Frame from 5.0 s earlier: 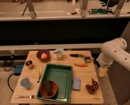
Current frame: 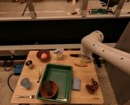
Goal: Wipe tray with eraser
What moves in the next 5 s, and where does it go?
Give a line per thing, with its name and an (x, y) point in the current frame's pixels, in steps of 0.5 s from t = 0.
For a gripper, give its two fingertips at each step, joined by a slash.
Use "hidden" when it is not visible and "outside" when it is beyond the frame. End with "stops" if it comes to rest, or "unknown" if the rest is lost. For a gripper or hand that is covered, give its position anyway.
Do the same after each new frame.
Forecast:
robot's right gripper: (81, 65)/(81, 52) (81, 63)/(81, 50) (77, 66)/(74, 52) (69, 75)/(57, 63) (64, 83)/(47, 79) (64, 82)/(47, 79) (65, 84)/(47, 82) (65, 85)/(48, 83) (64, 85)/(47, 84) (63, 86)/(47, 85) (63, 87)/(47, 86)

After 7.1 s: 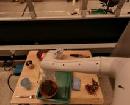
robot's right gripper: (53, 82)/(38, 85) (52, 82)/(37, 86) (52, 83)/(38, 87) (51, 84)/(39, 87) (51, 84)/(39, 87) (52, 84)/(40, 87) (52, 84)/(40, 87) (52, 84)/(42, 87) (52, 84)/(42, 87) (50, 85)/(43, 87) (50, 85)/(42, 87)

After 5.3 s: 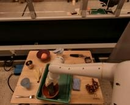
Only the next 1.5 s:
dark rectangular eraser: (51, 88) (55, 88) (57, 87) (55, 83)
orange-brown bowl: (50, 90) (55, 89) (57, 88) (57, 87)
robot's right gripper: (52, 85)/(47, 86) (54, 85)/(53, 85) (57, 83)/(56, 83) (54, 80)/(53, 80)

